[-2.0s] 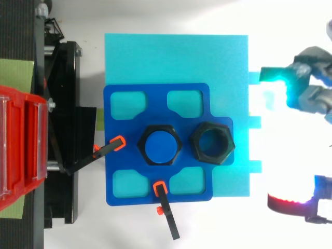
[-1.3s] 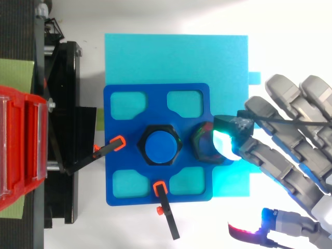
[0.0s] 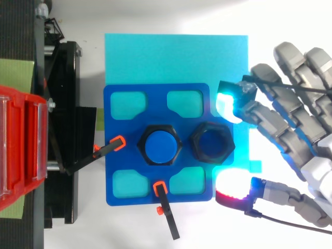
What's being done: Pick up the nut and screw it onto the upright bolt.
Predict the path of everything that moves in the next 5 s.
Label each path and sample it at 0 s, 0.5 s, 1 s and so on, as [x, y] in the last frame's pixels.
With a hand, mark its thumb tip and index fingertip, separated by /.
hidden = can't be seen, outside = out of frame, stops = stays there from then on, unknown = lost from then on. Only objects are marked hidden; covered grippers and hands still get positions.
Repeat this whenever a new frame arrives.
black hexagonal nut: [212, 143] [212, 143] [212, 143] [212, 143] [212, 143] [212, 143] [211, 141] [209, 136] [204, 137] [214, 141] [224, 141]
five-fingered robot hand: [222, 181]/[221, 105] [215, 186]/[216, 110] [208, 191]/[210, 115] [205, 191]/[209, 116] [207, 183]/[212, 109] [208, 178]/[212, 106] [208, 173]/[213, 106] [206, 167]/[212, 108] [203, 170]/[206, 111] [213, 173]/[215, 112] [226, 178]/[224, 108]

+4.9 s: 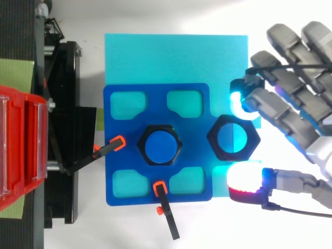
black hexagonal nut: [233, 138] [184, 155] [151, 172] [157, 165] [161, 155] [160, 151] [160, 149] [161, 150] [161, 153] [160, 149] [160, 146]
five-fingered robot hand: [234, 174]/[235, 106] [190, 194]/[181, 117] [162, 210]/[143, 132] [167, 201]/[146, 128] [172, 189]/[150, 119] [172, 183]/[149, 114] [171, 180]/[149, 112] [172, 181]/[149, 114] [173, 183]/[147, 117] [173, 179]/[147, 112] [173, 179]/[141, 106]

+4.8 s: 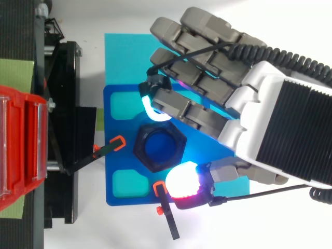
five-fingered robot hand: [173, 177]/[147, 109] [172, 182]/[133, 101] [162, 212]/[114, 109] [159, 238]/[106, 132] [157, 239]/[108, 147] [152, 229]/[110, 152] [152, 207]/[116, 134] [154, 190]/[127, 121] [154, 174]/[121, 102] [148, 180]/[103, 100] [148, 215]/[99, 132]

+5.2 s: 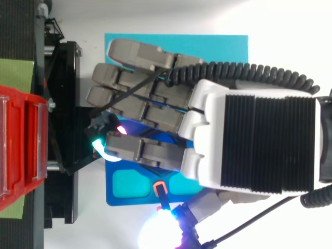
five-fingered robot hand: [149, 232]/[100, 150] [155, 225]/[107, 149] [160, 217]/[113, 148] [165, 197]/[121, 133] [171, 173]/[141, 116] [176, 157]/[145, 101] [162, 176]/[117, 115] [153, 196]/[100, 133] [156, 205]/[110, 145] [160, 192]/[120, 135] [165, 174]/[130, 120]

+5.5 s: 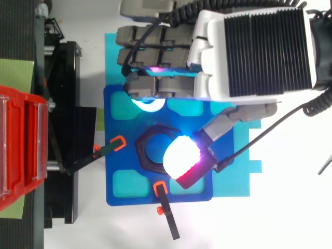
five-fingered robot hand: [171, 156]/[139, 104] [168, 155]/[110, 96] [161, 198]/[103, 137] [160, 212]/[105, 151] [165, 206]/[113, 149] [170, 186]/[125, 132] [174, 167]/[140, 115] [172, 170]/[131, 116] [164, 188]/[106, 128] [160, 209]/[96, 147] [163, 215]/[106, 158]

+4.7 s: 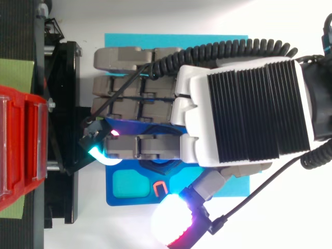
five-fingered robot hand: [160, 218]/[97, 157] [164, 212]/[110, 156] [166, 200]/[118, 146] [170, 177]/[128, 126] [172, 156]/[137, 108] [171, 152]/[116, 89] [167, 178]/[110, 117] [163, 212]/[109, 156] [164, 223]/[117, 171] [166, 211]/[118, 162] [167, 201]/[117, 153]

